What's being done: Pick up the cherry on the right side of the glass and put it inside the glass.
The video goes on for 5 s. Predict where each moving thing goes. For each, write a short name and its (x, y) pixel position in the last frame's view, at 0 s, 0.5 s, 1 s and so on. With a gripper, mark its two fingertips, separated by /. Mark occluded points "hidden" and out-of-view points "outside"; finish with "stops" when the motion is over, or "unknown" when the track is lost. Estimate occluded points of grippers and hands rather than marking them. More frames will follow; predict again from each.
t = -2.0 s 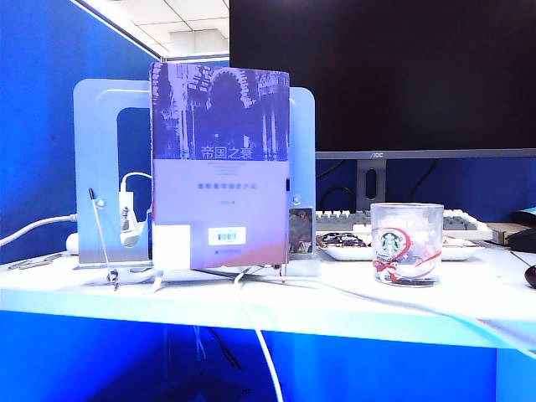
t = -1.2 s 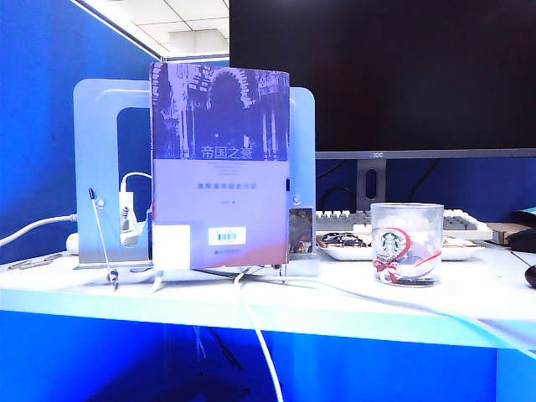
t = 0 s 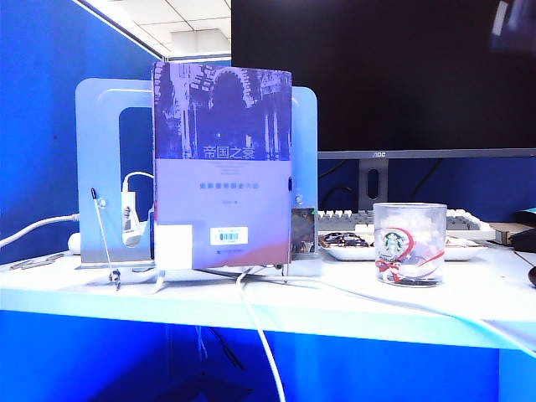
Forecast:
dark red cherry: (534, 276) (534, 276) (534, 276) (534, 276) (534, 276) (534, 276) hidden (530, 253) (506, 196) (462, 144) (415, 118)
robot's right gripper: outside outside (528, 226)/outside (529, 267)/outside (534, 282)/outside outside outside outside (512, 201)/(534, 199) (446, 130)/(466, 137) (417, 113)/(434, 124)

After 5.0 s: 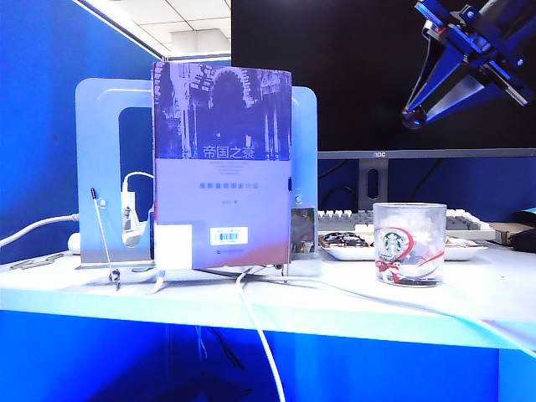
dark red cherry: (414, 117) (418, 154) (407, 187) (414, 262) stops
robot's right gripper: (417, 113)/(434, 125) (418, 149)/(438, 162) (408, 175)/(428, 188) (400, 171)/(439, 194) (404, 151)/(406, 152) outside outside outside outside outside outside

